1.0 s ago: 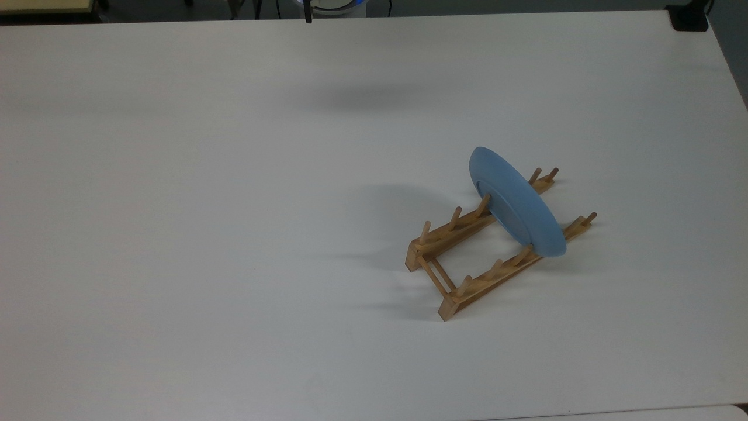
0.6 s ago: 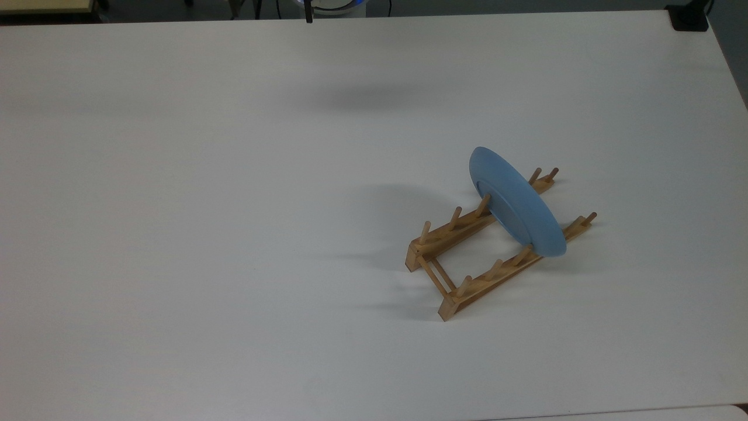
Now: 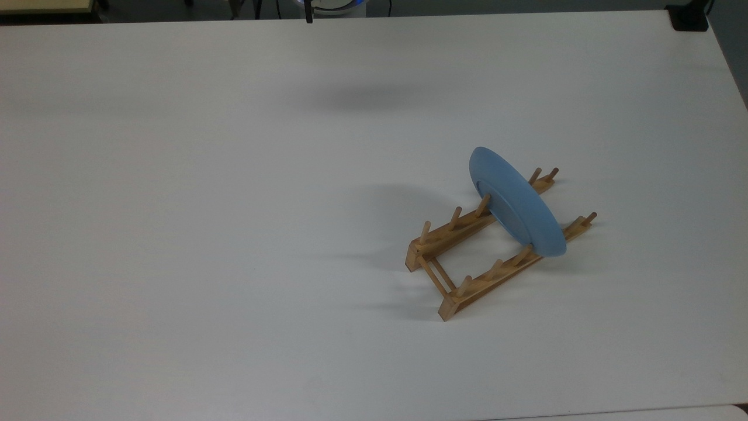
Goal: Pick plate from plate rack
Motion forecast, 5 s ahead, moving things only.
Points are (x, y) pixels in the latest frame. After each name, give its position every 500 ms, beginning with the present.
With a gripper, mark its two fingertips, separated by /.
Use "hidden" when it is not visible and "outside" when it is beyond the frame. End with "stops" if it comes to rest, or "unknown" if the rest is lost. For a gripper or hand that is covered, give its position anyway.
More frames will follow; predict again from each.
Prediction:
gripper: (241, 14)/(307, 20) (249, 16)/(315, 21) (285, 42)/(352, 43) (368, 89)/(431, 98) (439, 122)/(491, 134) (465, 154)/(493, 163) (485, 149)/(511, 158) (481, 150)/(507, 160) (479, 154)/(500, 162) (476, 166)/(487, 170) (474, 161)/(496, 171)

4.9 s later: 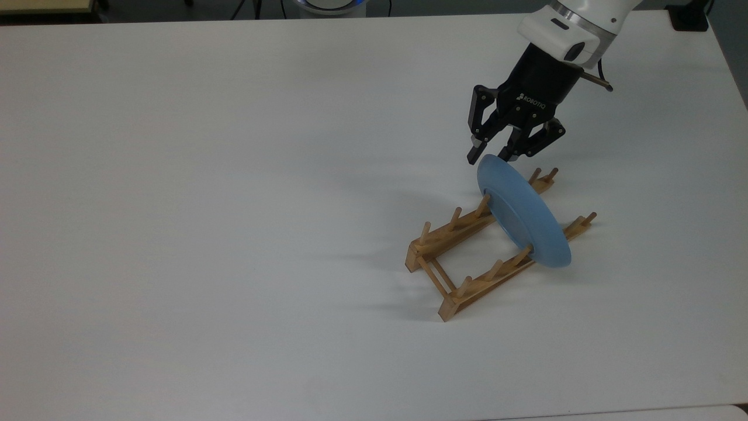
blue plate: (524, 210) (524, 210) (524, 210) (527, 207) (525, 195) (510, 183) (440, 157) (382, 120) (358, 95) (349, 96) (345, 99)
gripper: (473, 163)/(493, 171) (477, 161)/(498, 170) (483, 163)/(496, 168) (485, 165)/(489, 166) (481, 156)/(485, 158) (457, 134)/(462, 136) (386, 120)/(391, 121) (307, 100)/(312, 100) (310, 104)/(313, 102) (310, 126)/(313, 123) (303, 136)/(316, 124)

